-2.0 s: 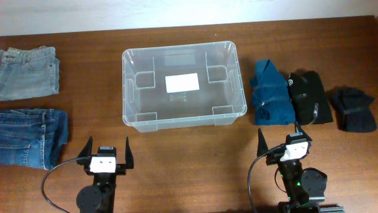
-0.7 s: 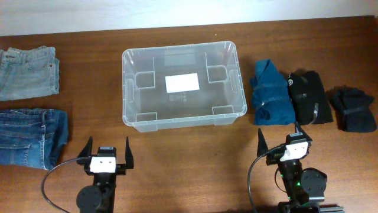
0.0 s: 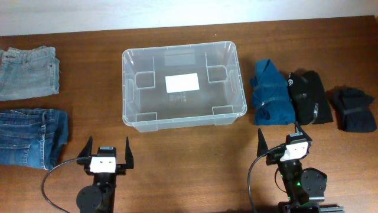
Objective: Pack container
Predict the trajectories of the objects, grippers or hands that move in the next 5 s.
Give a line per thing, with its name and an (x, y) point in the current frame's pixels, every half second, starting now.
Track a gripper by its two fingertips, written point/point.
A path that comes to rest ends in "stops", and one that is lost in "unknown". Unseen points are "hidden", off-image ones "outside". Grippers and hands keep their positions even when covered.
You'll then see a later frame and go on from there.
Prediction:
light blue folded jeans: (28, 73) (28, 73) (28, 73) (28, 73) (28, 73) (28, 73) (28, 73) (28, 74) (30, 72) (50, 54) (101, 36)
robot's left gripper: (92, 137)/(125, 138) (92, 137)/(125, 138) (89, 135)/(123, 135) (75, 74)/(108, 71) (53, 66)/(80, 54) (38, 79)/(67, 78) (36, 81)/(63, 84) (36, 80)/(53, 81) (47, 85)/(47, 85) (58, 52)/(59, 52) (76, 21)/(77, 21)

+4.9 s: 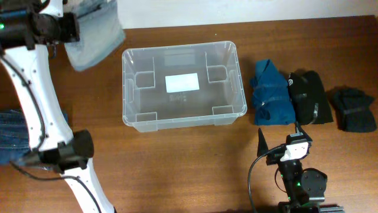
light blue folded jeans: (93, 33) (133, 48) (172, 63) (166, 56) (165, 57) (169, 69) (169, 69) (169, 69) (170, 93) (170, 98) (170, 98)
robot's left gripper: (74, 28)/(75, 28) (108, 26)/(109, 26) (155, 43)/(156, 44) (155, 41)/(155, 42) (156, 41)/(156, 41) (151, 43)/(159, 48) (152, 18)/(160, 23) (155, 28)/(163, 32) (157, 67)/(163, 72) (159, 64)/(166, 68) (159, 72)/(167, 75)

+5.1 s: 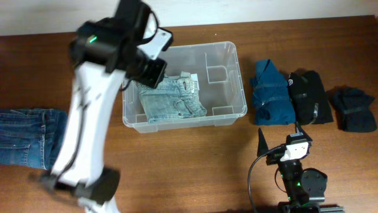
light blue folded jeans: (170, 98) (170, 98) (170, 97) (171, 95) (169, 95) (169, 95) (169, 95) (164, 94) stops
robot's left gripper: (152, 73)/(163, 78) (146, 101)/(161, 104) (148, 113)/(162, 114) (141, 116)/(155, 117) (155, 79)/(166, 80) (199, 86)/(209, 89) (197, 91)/(205, 93) (197, 93)/(211, 98) (193, 89)/(216, 98) (166, 50)/(195, 57) (106, 34)/(143, 36)

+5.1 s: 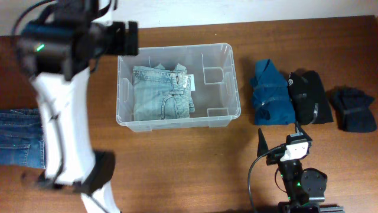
dark blue folded jeans: (32, 138) (32, 138) (32, 138) (32, 138) (32, 138) (32, 138) (34, 127) (47, 77) (82, 57) (123, 52) (146, 53)
robot's left gripper: (98, 36)/(136, 37) (16, 120)/(50, 95) (24, 159)/(36, 129) (20, 169)/(28, 141) (29, 172)/(33, 146) (27, 170)/(29, 144) (26, 150)/(26, 144) (31, 95)/(31, 92) (113, 45)/(113, 47) (117, 46)/(120, 43) (134, 51)/(141, 49)

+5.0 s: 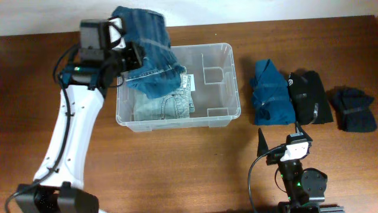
dark blue folded jeans: (148, 53) (165, 69) (165, 80) (162, 84) (154, 86) stops
clear plastic bin: (178, 87) (178, 87) (178, 87) (177, 88) (172, 88) stops
robot's left gripper: (137, 51)/(143, 49) (156, 65)/(163, 64) (154, 77)/(160, 76) (147, 82)/(153, 81) (120, 74)/(143, 72) (134, 69)/(156, 72) (128, 75)/(149, 77) (120, 56)/(150, 58) (44, 55)/(80, 47) (22, 61)/(59, 50) (23, 63)/(60, 51)
robot's right gripper: (258, 130)/(290, 125) (258, 130)/(290, 125) (258, 130)/(290, 125) (258, 130)/(290, 125) (258, 130)/(290, 125) (258, 130)/(290, 125) (258, 130)/(290, 125) (258, 130)/(290, 125) (260, 129)/(292, 125) (272, 113)/(306, 114) (267, 77)/(298, 78)

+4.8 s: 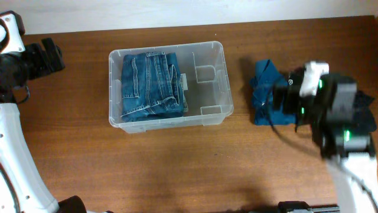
teal rolled garment: (272, 95) (272, 95) (272, 94) (273, 92) (267, 63) (223, 50) (199, 75) (198, 83) (199, 89) stops
robot's right gripper: (271, 85)/(305, 86) (260, 92)/(288, 92) (261, 99)/(287, 102) (272, 98)/(275, 98) (273, 73)/(276, 74) (219, 58)/(222, 58) (197, 71)/(200, 71) (195, 81)/(201, 81) (187, 76)/(206, 76) (204, 57)/(231, 56) (297, 64)/(332, 69)

